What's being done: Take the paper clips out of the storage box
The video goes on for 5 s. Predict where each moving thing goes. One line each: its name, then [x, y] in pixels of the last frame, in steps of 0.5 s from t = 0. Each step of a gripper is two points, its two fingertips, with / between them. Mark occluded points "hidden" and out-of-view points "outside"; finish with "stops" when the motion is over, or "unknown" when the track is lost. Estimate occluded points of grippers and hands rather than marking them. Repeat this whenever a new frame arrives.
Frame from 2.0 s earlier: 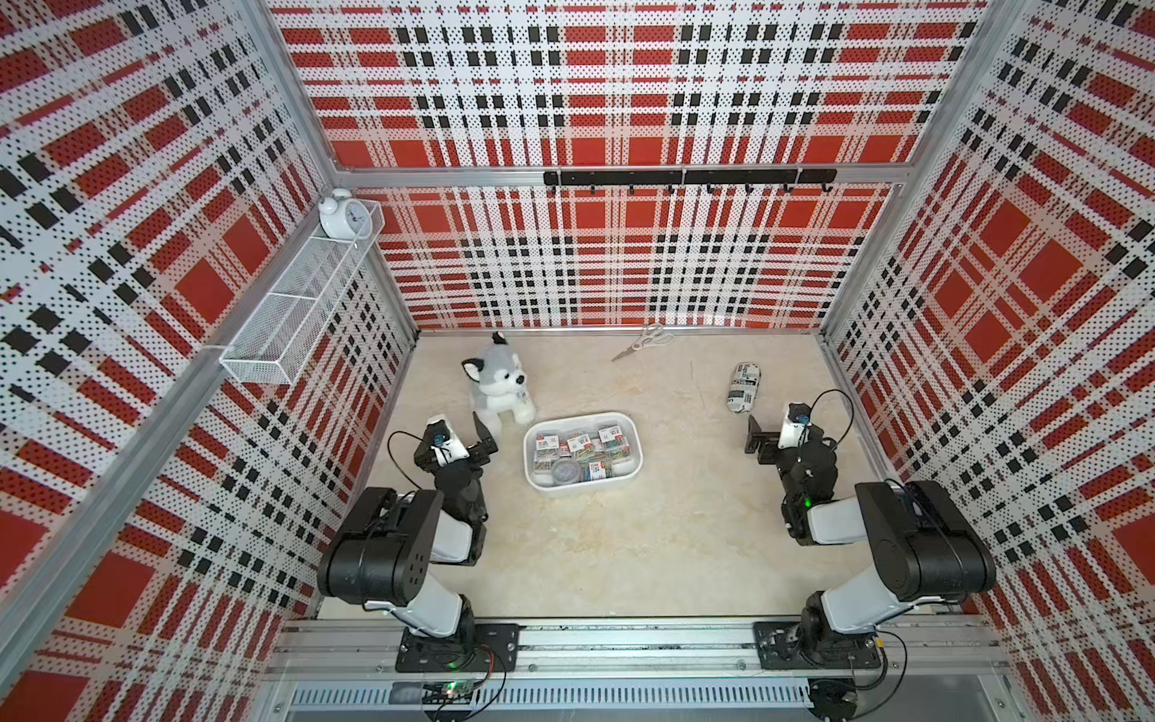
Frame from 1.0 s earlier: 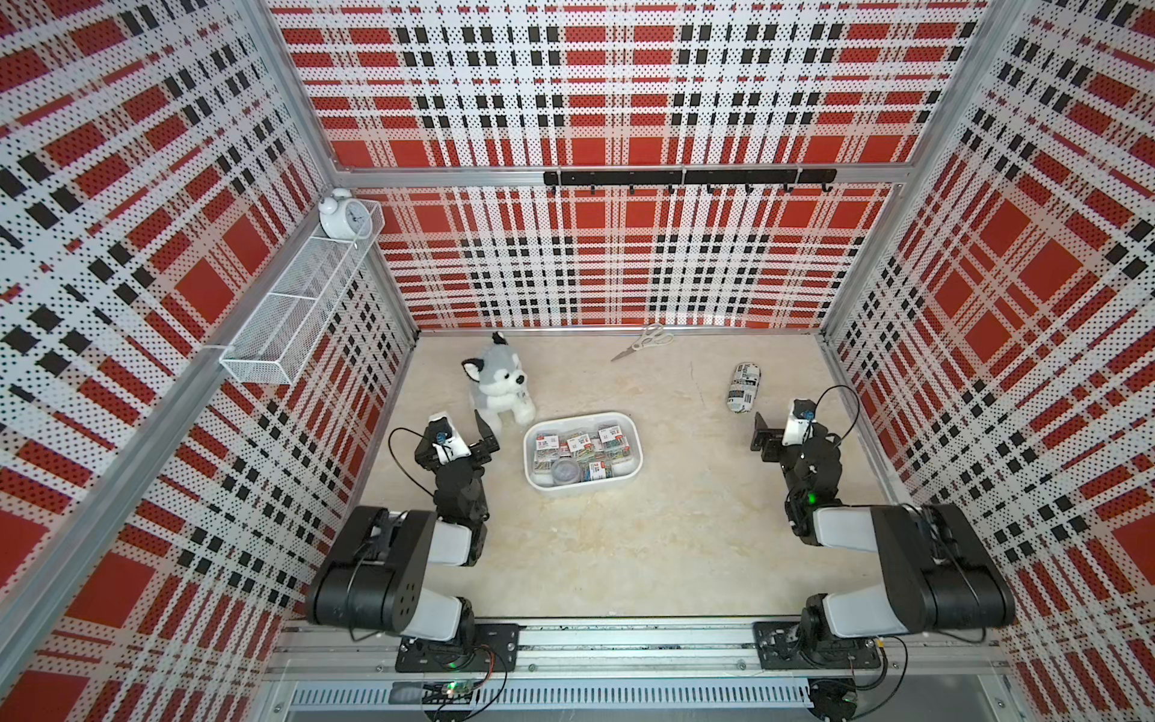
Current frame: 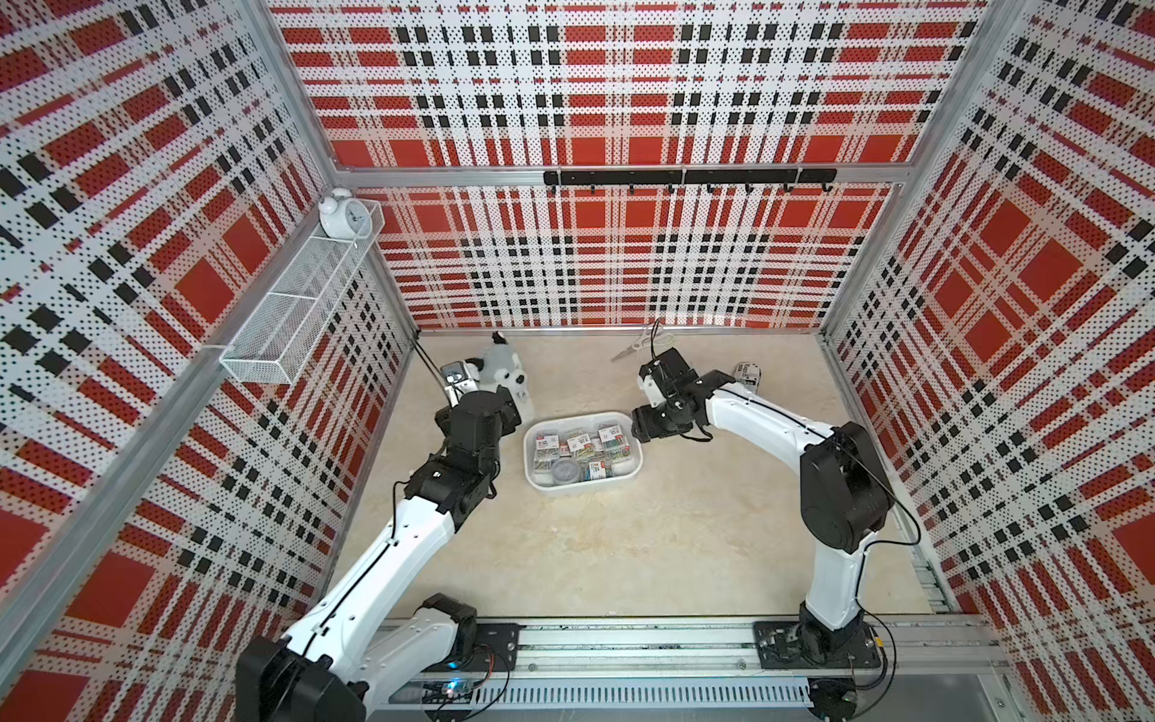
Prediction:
white storage box: [583, 453] [585, 455] [598, 468] [618, 467] [637, 456] stops
clear box of multicolored paper clips: [612, 439] [613, 440] [625, 452] [646, 454] [665, 446] stops
clear box of yellowish paper clips: [579, 446] [581, 448] [594, 461] [614, 459] [634, 449] stops
clear labeled paper clip box: [549, 446] [550, 448] [562, 466] [582, 464] [603, 451] stops
robot's left gripper: [460, 404]/[501, 389] [465, 409]/[505, 395] [463, 409]/[504, 394] [463, 422]/[503, 406] [468, 427]/[508, 411] [474, 428]/[513, 413] [485, 420]/[527, 409] [496, 415]/[536, 404] stops
robot's right gripper: [633, 433]/[659, 427] [627, 444]/[637, 442] [640, 451]/[643, 450] [669, 462]/[672, 462] [692, 453]/[695, 453] [680, 419]/[705, 418] [658, 434]/[686, 429] [658, 444]/[687, 439] stops

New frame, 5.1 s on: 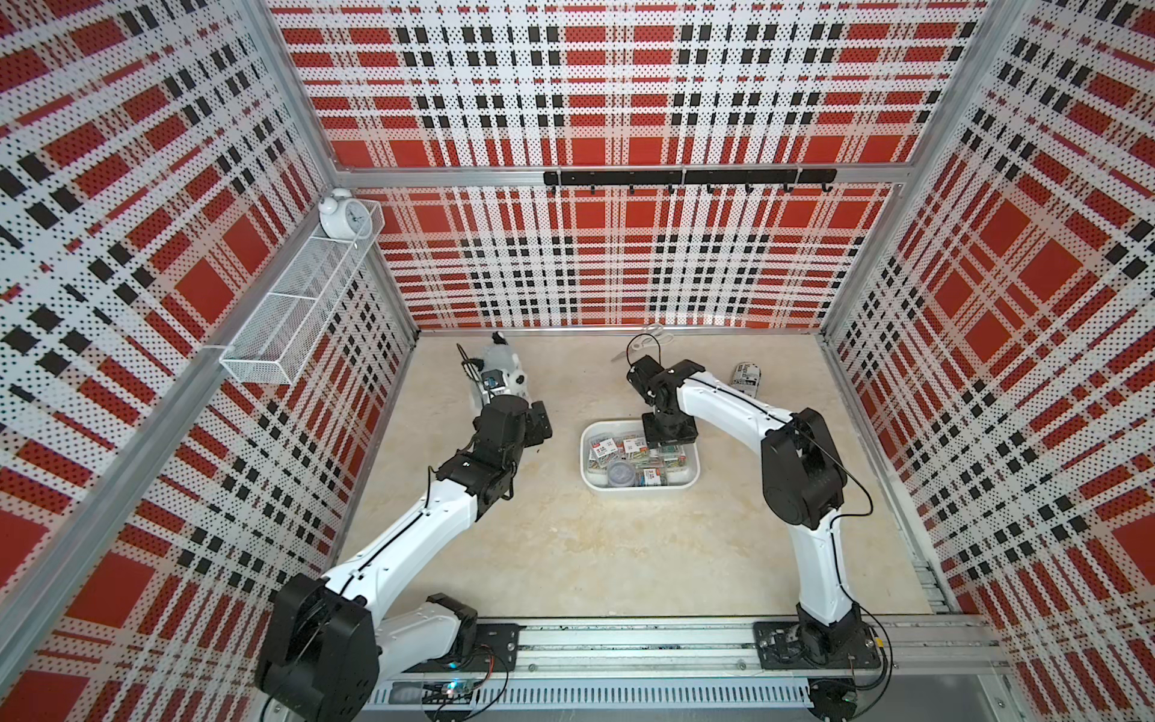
clear box of multicolored paper clips: [668, 442] [669, 450] [672, 482] [674, 513] [674, 528] stops
robot's left gripper: [500, 415]/[539, 405] [494, 413]/[534, 402] [486, 426]/[525, 414] [487, 438]/[527, 426] stops
robot's right gripper: [657, 444]/[680, 441] [670, 422]/[697, 420] [683, 518]/[710, 515] [669, 528]/[695, 526] [665, 533]/[690, 531] [662, 537]/[687, 534] [662, 535]/[686, 533] [659, 536]/[690, 533] [657, 535]/[690, 532] [650, 523]/[685, 520] [676, 453]/[714, 455]

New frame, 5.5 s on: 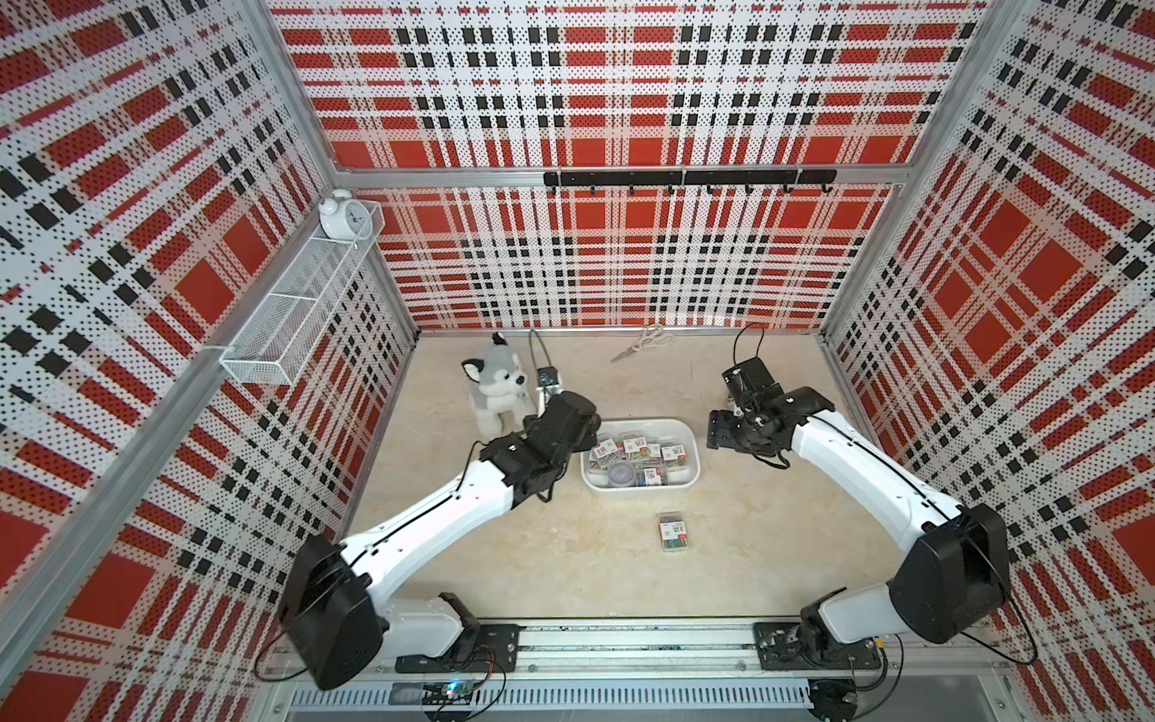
clear box of yellowish paper clips: [637, 448] [637, 448] [637, 448] [637, 448] [637, 448] [637, 448] [637, 448] [639, 447] [651, 437] [665, 444] [670, 467]
robot's left gripper: [549, 420]/[585, 414] [620, 417]/[655, 414] [624, 423]/[656, 420] [621, 439]/[655, 437] [621, 443]/[653, 440] [622, 447]/[651, 445] [624, 449]/[651, 447] [625, 449]/[651, 447] [634, 434]/[658, 432] [647, 417]/[674, 416] [628, 486]/[657, 485]
robot's right gripper: [710, 436]/[747, 442] [730, 448]/[766, 456] [728, 461]/[763, 469] [726, 468]/[761, 477] [723, 469]/[757, 478] [723, 469]/[757, 478] [722, 468]/[756, 477] [722, 468]/[754, 477] [721, 468]/[753, 477] [723, 464]/[754, 473] [726, 456]/[758, 465]

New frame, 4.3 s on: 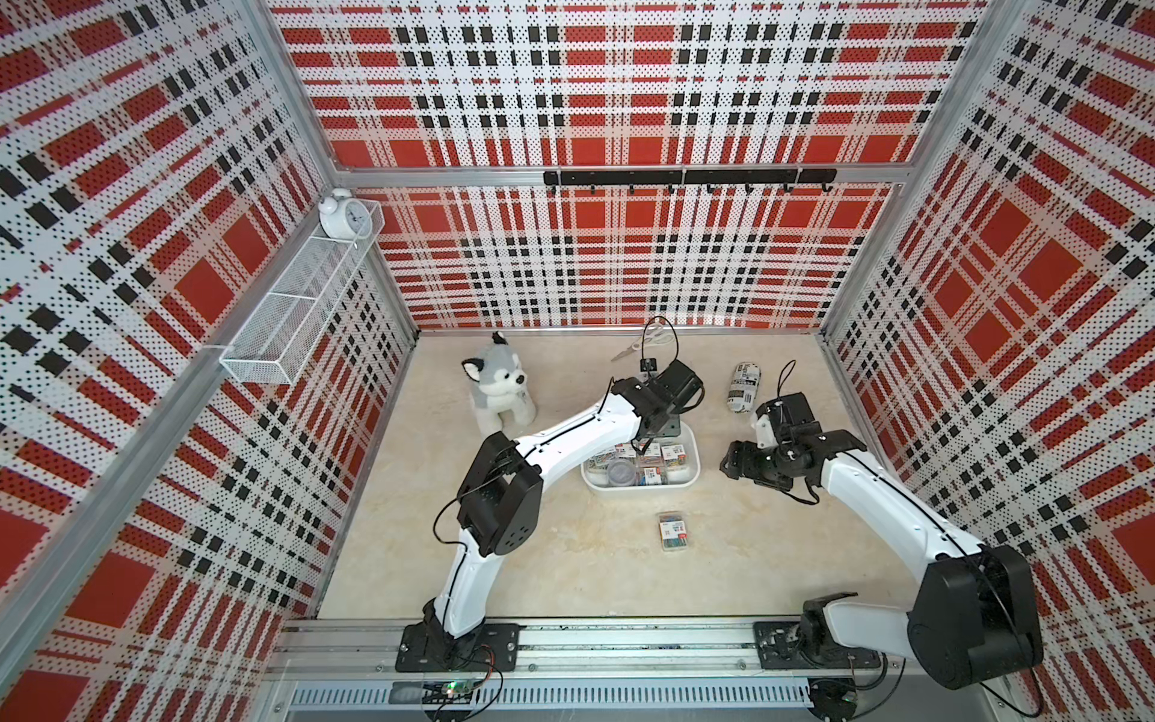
clear box of yellowish paper clips: [662, 428] [670, 467] hidden [644, 532] stops
robot's left gripper: [642, 423]/[667, 421] [639, 448]/[667, 446] [615, 512]/[643, 510] [629, 527]/[655, 524] [624, 537]/[649, 535] stops

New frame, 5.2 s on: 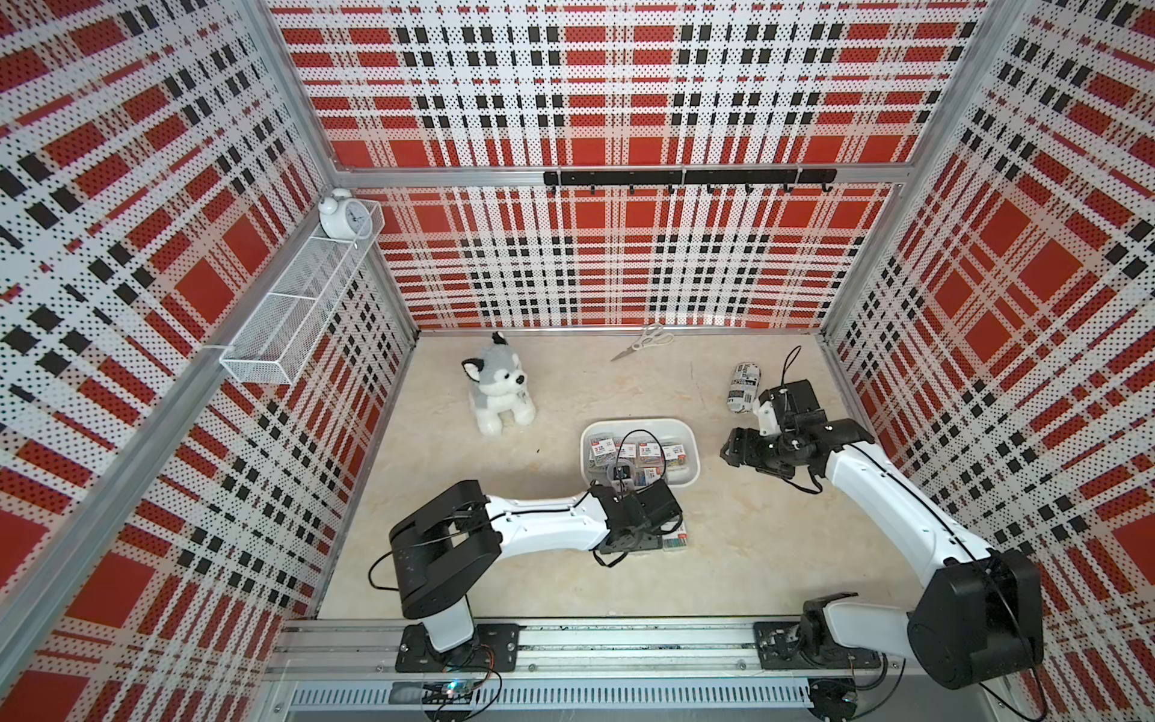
clear labeled paper clip box: [605, 449] hidden [605, 449] [605, 449] [605, 449] [605, 449] [605, 449] [605, 449] [605, 449] [599, 424] [606, 444]
robot's left gripper: [617, 535]/[651, 531] [596, 459]/[631, 450] [549, 453]/[582, 440] [527, 454]/[559, 441] [502, 460]/[535, 447] [502, 462]/[534, 449] [503, 461]/[535, 448] [504, 461]/[537, 449] [504, 461]/[537, 449] [487, 451]/[522, 438] [485, 451]/[521, 438]
robot's right gripper: [722, 453]/[755, 462] [725, 447]/[758, 456] [702, 431]/[735, 435] [651, 442]/[684, 436] [603, 440]/[635, 431] [593, 449]/[624, 440] [589, 455]/[620, 446] [591, 460]/[619, 452] [593, 456]/[616, 450] [588, 427]/[612, 422] [595, 444]/[622, 439]

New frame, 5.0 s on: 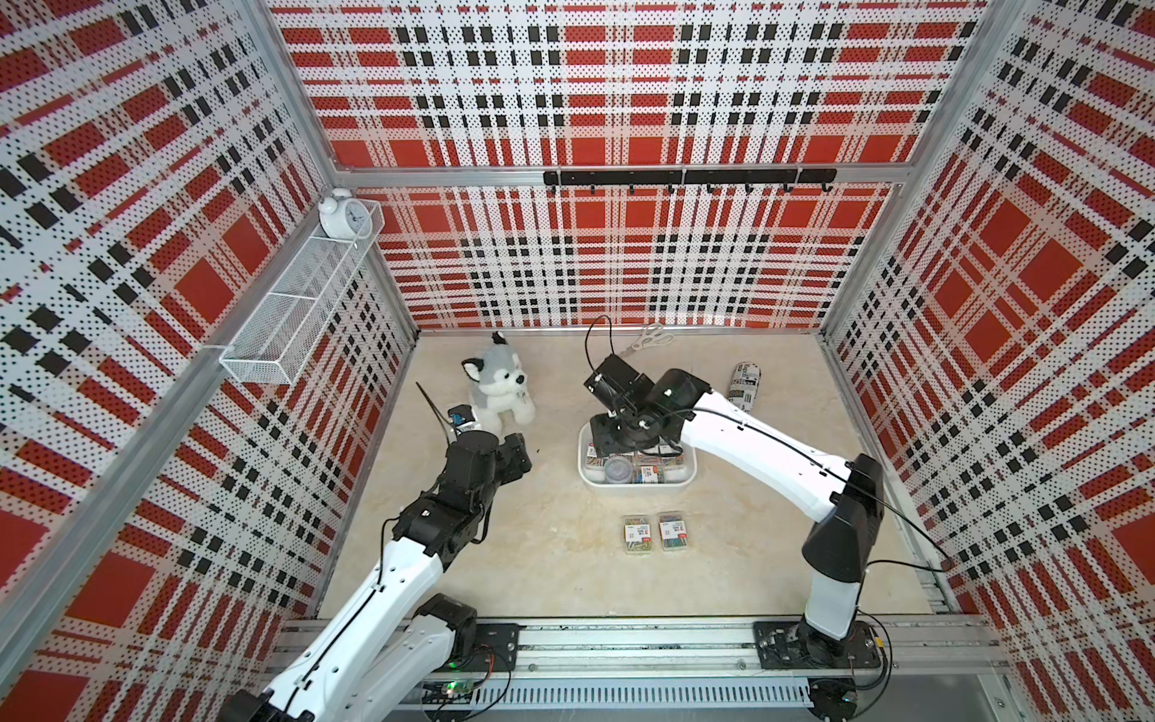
clear labeled paper clip box: [606, 444] [602, 531] stops
robot's right gripper: [595, 444]/[622, 439] [593, 530]/[623, 527] [581, 539]/[610, 539] [579, 545]/[607, 544] [580, 543]/[608, 542] [584, 545]/[612, 545] [583, 545]/[613, 545] [582, 545]/[613, 545] [585, 541]/[614, 542] stops

